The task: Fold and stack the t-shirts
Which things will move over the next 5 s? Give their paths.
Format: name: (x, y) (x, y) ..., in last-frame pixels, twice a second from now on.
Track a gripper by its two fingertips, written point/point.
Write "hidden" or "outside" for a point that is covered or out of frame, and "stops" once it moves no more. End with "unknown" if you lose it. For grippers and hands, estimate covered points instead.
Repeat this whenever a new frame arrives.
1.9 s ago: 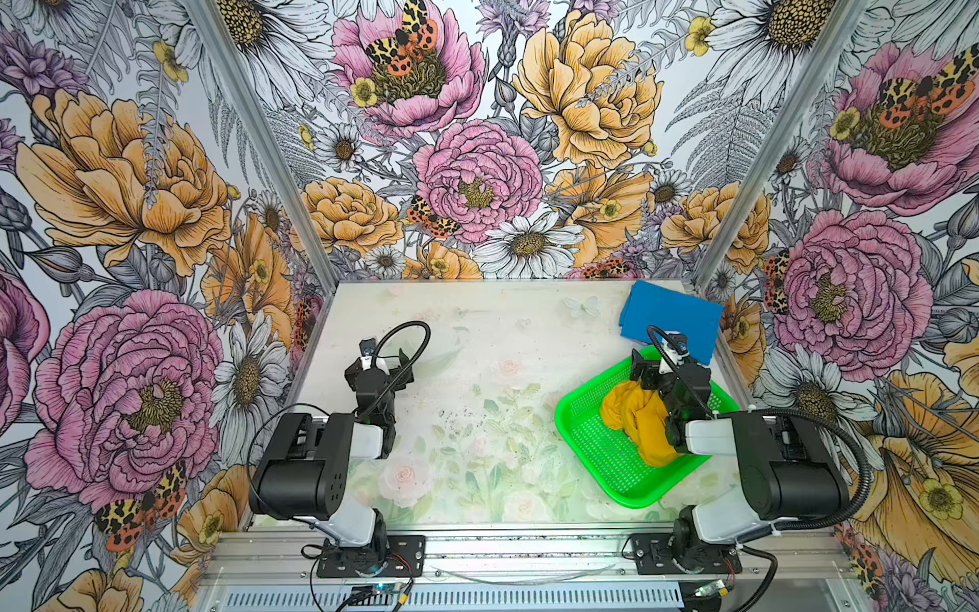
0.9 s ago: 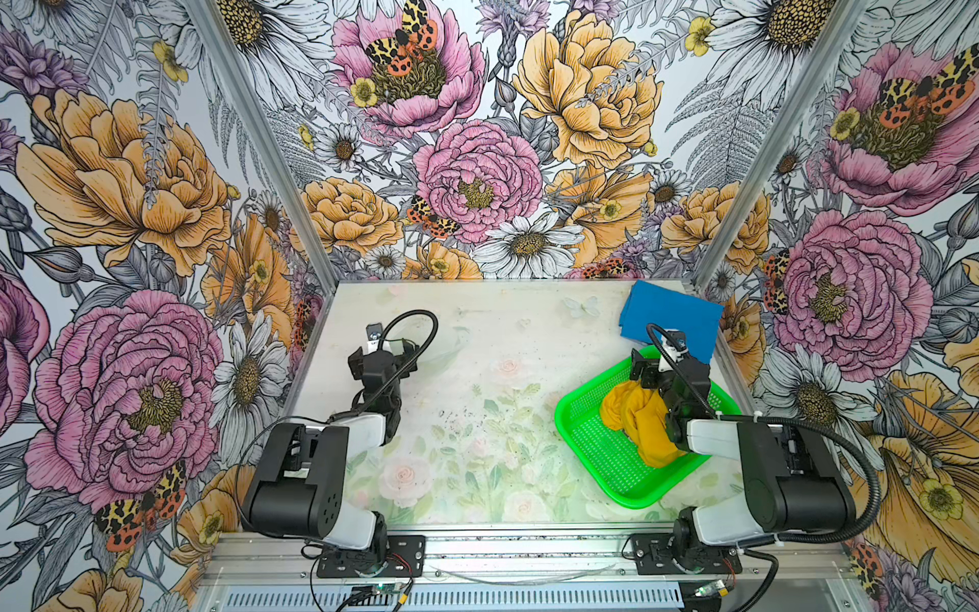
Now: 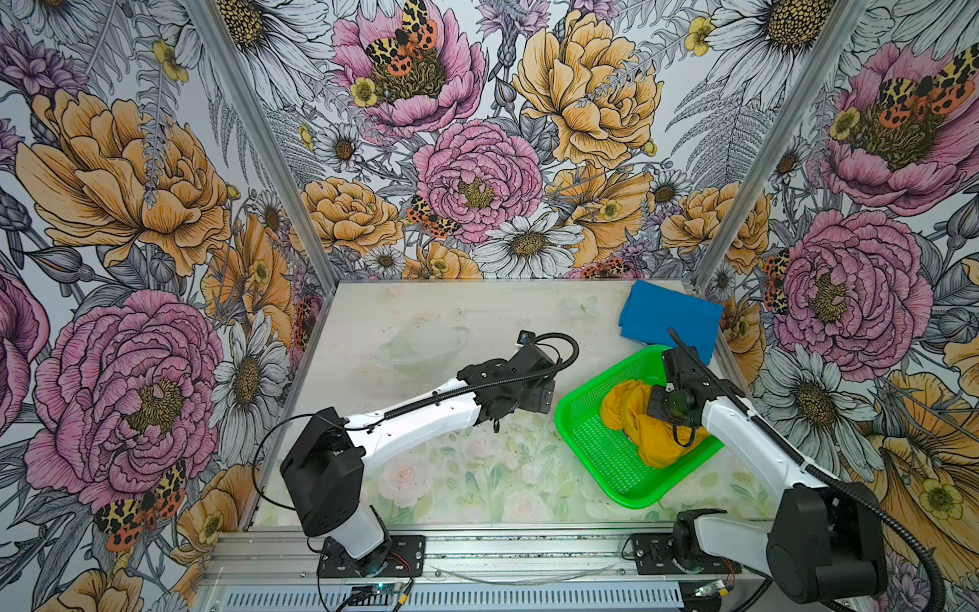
yellow t-shirt: (653, 422) (706, 374) (750, 365) (711, 420) (664, 432) (558, 326) (604, 382) (625, 418) (624, 422) (627, 420) (570, 419)
green plastic basket: (647, 427) (646, 426) (571, 404) (371, 351) (349, 346) stops
left gripper: (535, 386)/(538, 412) (551, 411)/(554, 421) (516, 391)/(519, 396) (432, 339)/(434, 343) (472, 389)/(472, 418) (419, 360)/(424, 390) (436, 357)/(441, 385) (479, 375)/(481, 402) (505, 396)/(505, 412) (500, 383)/(500, 389) (475, 353)/(478, 370)
right gripper: (656, 392)/(652, 416) (759, 334)/(755, 345) (848, 316)/(845, 323) (822, 327)/(819, 333) (683, 336)/(680, 341) (596, 233)/(593, 239) (655, 304)/(652, 327) (677, 351)/(671, 378) (675, 363)/(667, 387) (670, 364)/(665, 389) (649, 377)/(649, 402)

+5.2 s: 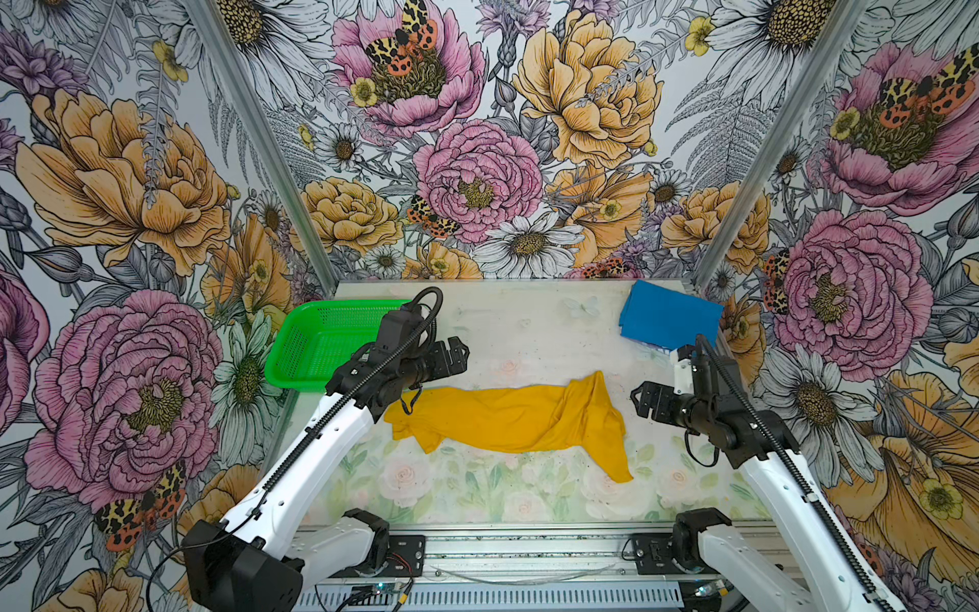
yellow t-shirt: (517, 419) (517, 419) (517, 419) (530, 413) (570, 412) (601, 424) (606, 425) (605, 422) (583, 396) (557, 352) (564, 282)
left gripper: (457, 341)/(462, 369) (441, 380)/(447, 407) (438, 383)/(444, 411) (443, 380)/(448, 409) (466, 398)/(467, 428) (510, 439)/(508, 467) (552, 467)/(547, 488) (540, 466)/(539, 472) (468, 372)/(468, 378) (439, 284)/(440, 290) (421, 221)/(422, 227)
right gripper: (636, 389)/(636, 413) (599, 425)/(598, 453) (597, 442)/(597, 462) (609, 408)/(608, 414) (634, 349)/(633, 355) (644, 360)/(643, 366) (661, 367)/(659, 373) (661, 362)/(659, 368) (643, 320)/(641, 325) (662, 282)/(660, 288) (706, 230)/(704, 236)

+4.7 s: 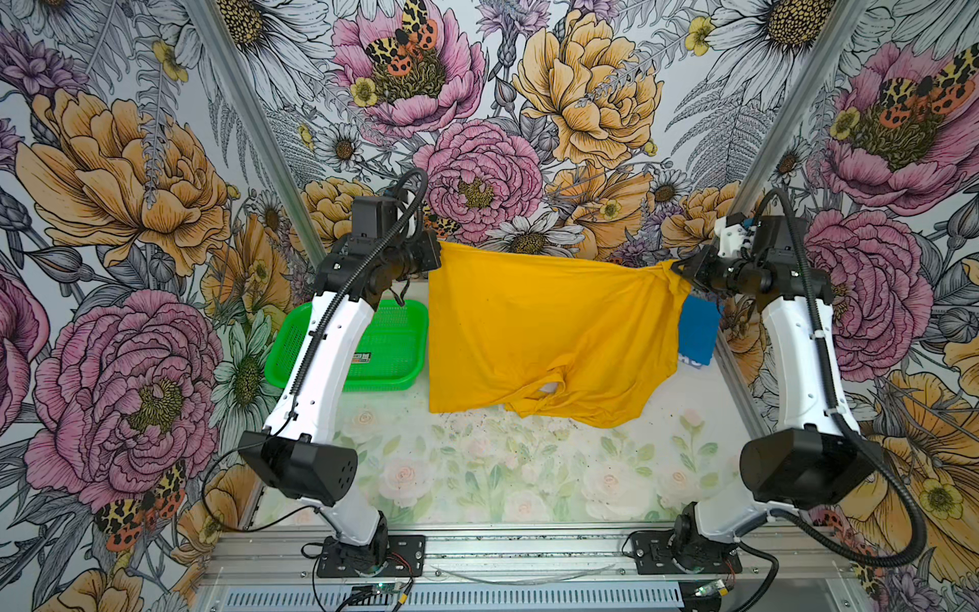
yellow t-shirt: (551, 332) (574, 249) (551, 364) (551, 380) (551, 378) (551, 380) (555, 391) (558, 402) (559, 406) (557, 399) (555, 393)
left gripper: (438, 243)/(439, 249) (410, 207)/(411, 213) (439, 404)/(441, 410) (431, 409)/(434, 419) (422, 399)/(428, 421) (421, 400)/(428, 423) (429, 433)/(434, 449) (437, 465)/(440, 474) (444, 476)/(446, 481) (447, 448)/(449, 453) (445, 431)/(447, 436)
right gripper: (675, 265)/(673, 271) (727, 207)/(725, 213) (670, 355)/(685, 382) (648, 419)/(663, 437) (652, 447)/(665, 466) (658, 442)/(667, 465) (683, 448)/(689, 464) (707, 454)/(712, 464) (712, 443)/(715, 448) (676, 387)/(677, 392) (645, 345)/(647, 350)

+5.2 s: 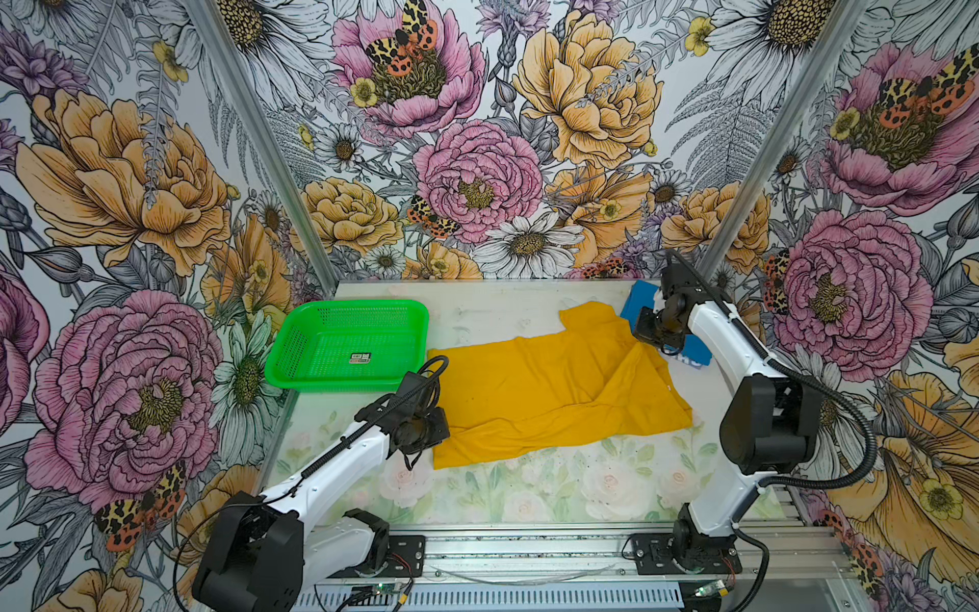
yellow t-shirt: (554, 392) (554, 389) (554, 389) (554, 389) (553, 389) (553, 390) (555, 397) (557, 411) stops
left gripper: (444, 427)/(445, 431) (441, 422)/(443, 429) (440, 405)/(449, 429) (437, 441)/(446, 464) (433, 446)/(441, 465) (432, 458)/(435, 463) (429, 462)/(432, 466) (424, 469)/(427, 474) (419, 445)/(432, 464) (422, 419)/(435, 442) (423, 409)/(437, 434)
right gripper: (636, 334)/(638, 338) (628, 324)/(628, 331) (646, 321)/(644, 344) (672, 379)/(693, 405) (676, 396)/(689, 417) (679, 409)/(682, 413) (689, 423)/(692, 427) (697, 437)/(700, 441) (653, 389)/(645, 409) (623, 399)/(612, 421) (599, 389)/(589, 411)

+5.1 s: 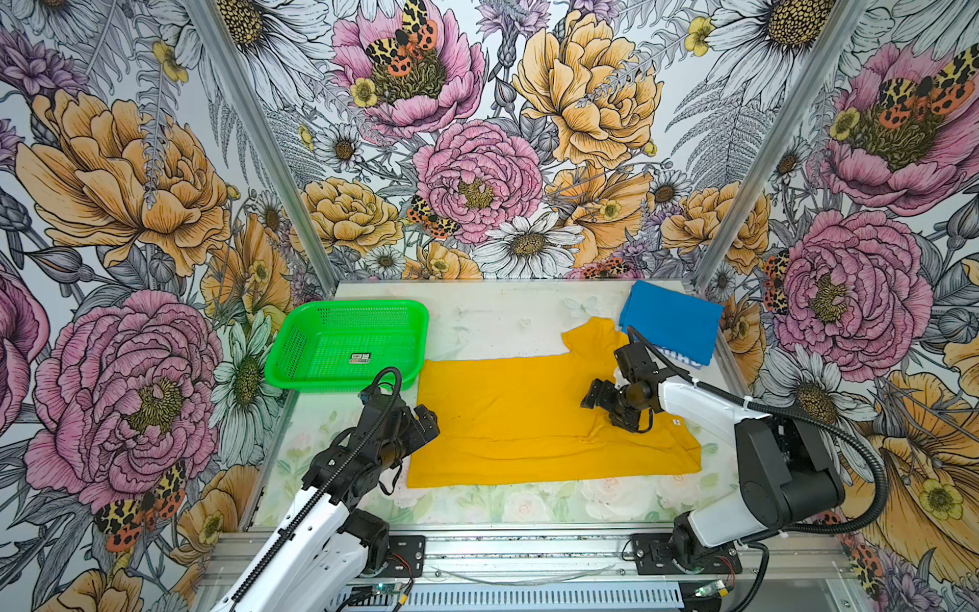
green plastic basket: (349, 346) (349, 346) (349, 346) (349, 346) (349, 346) (349, 346) (349, 346) (349, 345) (352, 338) (361, 318) (370, 298)
left gripper: (424, 409)/(438, 433) (434, 405)/(445, 431) (444, 399)/(454, 425) (445, 398)/(456, 424) (454, 370)/(463, 395) (464, 349)/(470, 370) (448, 365)/(458, 386) (403, 386)/(420, 403) (364, 380)/(382, 388) (388, 362)/(401, 375) (412, 344)/(419, 363)
right gripper: (593, 384)/(583, 405) (590, 330)/(579, 350) (604, 300)/(601, 318) (604, 318)/(604, 323) stops

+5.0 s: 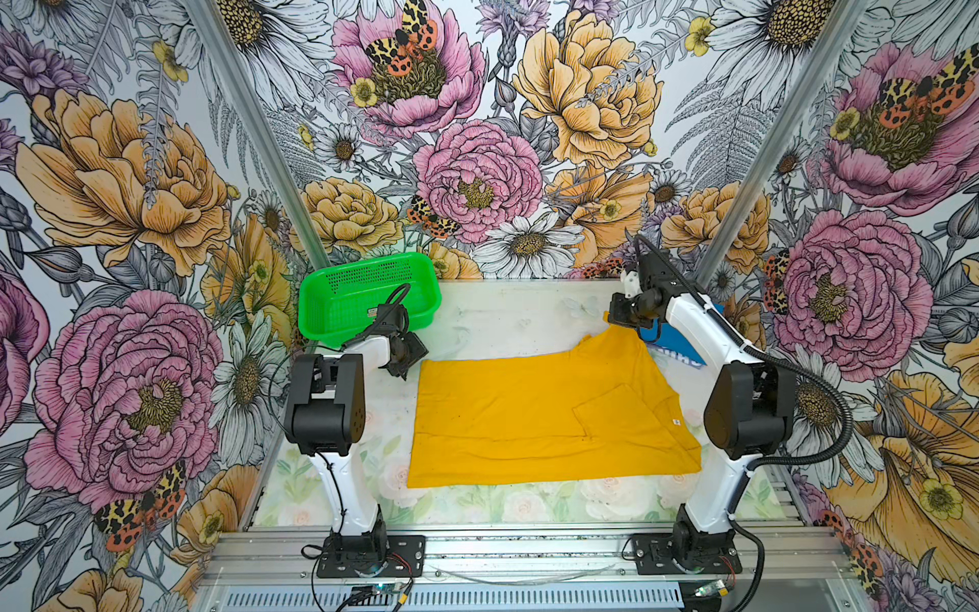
yellow t-shirt: (557, 415) (557, 414) (557, 412) (556, 419) (555, 431) stops
left gripper: (411, 344)/(419, 363) (421, 356)/(426, 366) (422, 358)/(425, 363) (423, 368)/(426, 372) (427, 389)/(430, 393) (424, 412)/(427, 416) (436, 401)/(444, 422) (466, 395)/(470, 420) (510, 391)/(510, 418) (602, 397)/(593, 420) (610, 402)/(600, 425)
right gripper: (610, 320)/(610, 324) (613, 319)/(613, 323) (620, 320)/(620, 325) (633, 348)/(634, 352) (649, 392)/(650, 396) (656, 422)/(658, 427) (661, 404)/(650, 426) (651, 399)/(643, 421) (648, 395)/(645, 417) (666, 397)/(686, 415) (681, 389)/(702, 405)

